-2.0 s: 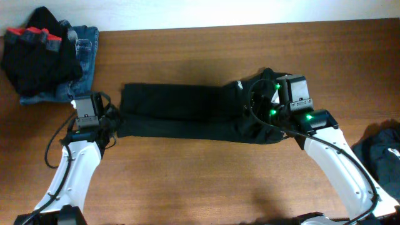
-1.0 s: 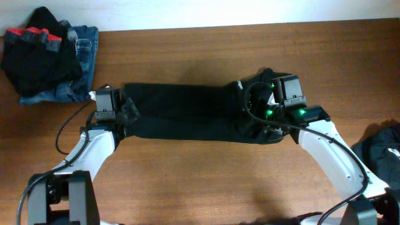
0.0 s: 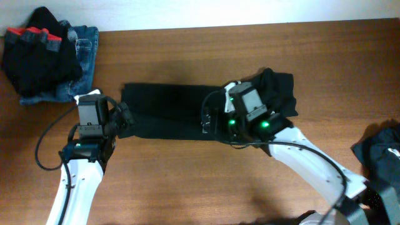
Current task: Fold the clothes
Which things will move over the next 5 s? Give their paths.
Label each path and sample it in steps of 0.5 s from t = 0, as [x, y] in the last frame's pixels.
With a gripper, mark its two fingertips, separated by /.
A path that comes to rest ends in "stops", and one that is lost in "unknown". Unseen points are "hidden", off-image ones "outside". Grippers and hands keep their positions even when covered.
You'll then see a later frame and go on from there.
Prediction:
robot's left gripper: [99, 122]/[125, 109] [99, 126]/[127, 113] [100, 127]/[127, 113] [103, 130]/[130, 117] stops
robot's right gripper: [197, 118]/[222, 120] [197, 119]/[221, 108] [203, 128]/[221, 109] [202, 139]/[217, 118] [204, 142]/[217, 122] [208, 136]/[218, 121] [208, 128]/[216, 118] [209, 132]/[217, 121] [210, 133]/[217, 123] [213, 130]/[215, 128] [211, 118]/[212, 117]

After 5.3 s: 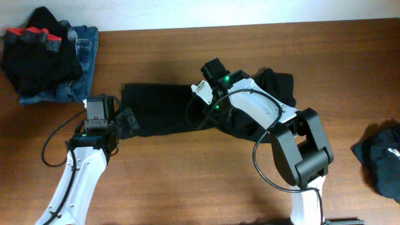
robot's left gripper: [103, 131]/[130, 118] [103, 131]/[131, 118] [122, 123]/[142, 117] [139, 125]/[150, 123] [140, 122]/[151, 120] [139, 123]/[150, 121] [135, 123]/[147, 121] [131, 124]/[144, 121] [129, 125]/[141, 123] [118, 122]/[140, 118] [115, 111]/[140, 107]
robot's right gripper: [214, 114]/[215, 112] [210, 119]/[228, 102] [212, 117]/[235, 105] [233, 107]/[236, 106] [233, 114]/[233, 114] [244, 118]/[244, 118] [249, 116]/[249, 116] [251, 115]/[251, 115] [252, 115]/[252, 115] [250, 104]/[268, 104] [226, 93]/[249, 95]

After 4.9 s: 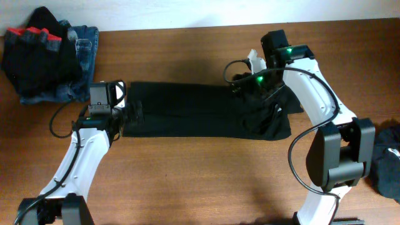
black garment with white logo: [217, 108] [217, 108] [217, 108] [217, 108] [217, 108] [217, 108] [217, 109] [217, 110] [217, 111] [195, 112] [186, 111]
robot's left gripper: [115, 113]/[140, 109] [121, 108]/[147, 104] [123, 105]/[148, 100] [117, 107]/[139, 101] [122, 104]/[143, 99] [132, 101]/[148, 98] [135, 105]/[149, 102] [142, 108]/[143, 108] [136, 114]/[137, 113] [110, 110]/[111, 110] [106, 98]/[107, 98]
robot's right gripper: [229, 95]/[252, 97] [229, 91]/[253, 96] [239, 86]/[264, 91] [264, 84]/[297, 87] [276, 96]/[312, 98] [278, 103]/[315, 105] stops

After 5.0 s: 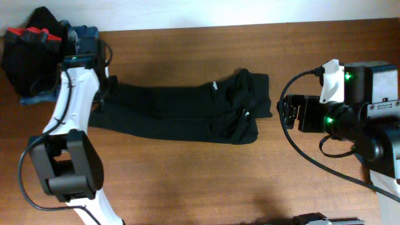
black garment with white logo: [186, 111] [201, 110] stops
robot's left gripper: [106, 98]/[107, 98] [144, 96]/[145, 96] [155, 106]/[158, 106] [150, 105]/[178, 108] [150, 105]/[178, 108] [160, 121]/[165, 122] [154, 119]/[154, 119] [147, 121]/[147, 121] [164, 128]/[164, 128] [174, 126]/[174, 126] [158, 96]/[158, 96]

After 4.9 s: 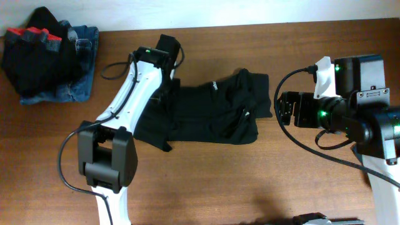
robot's left gripper: [163, 98]/[163, 98] [153, 99]/[153, 99] [170, 96]/[170, 96] [176, 98]/[176, 98] [119, 101]/[148, 96] [130, 116]/[156, 111] [136, 118]/[161, 114] [152, 118]/[154, 118] [148, 121]/[149, 120] [127, 124]/[151, 117] [123, 113]/[148, 106]
robot's right gripper: [276, 104]/[312, 106] [276, 104]/[311, 106] [276, 104]/[311, 106] [276, 105]/[311, 107] [276, 104]/[311, 106] [276, 104]/[311, 106] [276, 104]/[311, 106] [276, 104]/[311, 106] [276, 104]/[311, 107] [274, 103]/[309, 105] [255, 90]/[285, 93]

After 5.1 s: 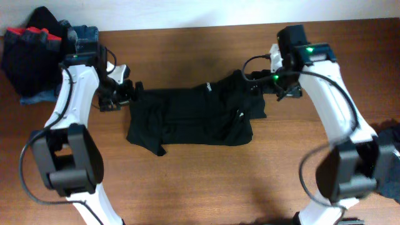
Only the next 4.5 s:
robot's right gripper: [252, 91]/[280, 93] [254, 98]/[278, 99] [245, 99]/[267, 99] [248, 107]/[269, 105] [248, 107]/[269, 103] [243, 106]/[263, 104] [237, 107]/[254, 106] [233, 109]/[251, 109] [231, 110]/[246, 110] [239, 111]/[241, 112]

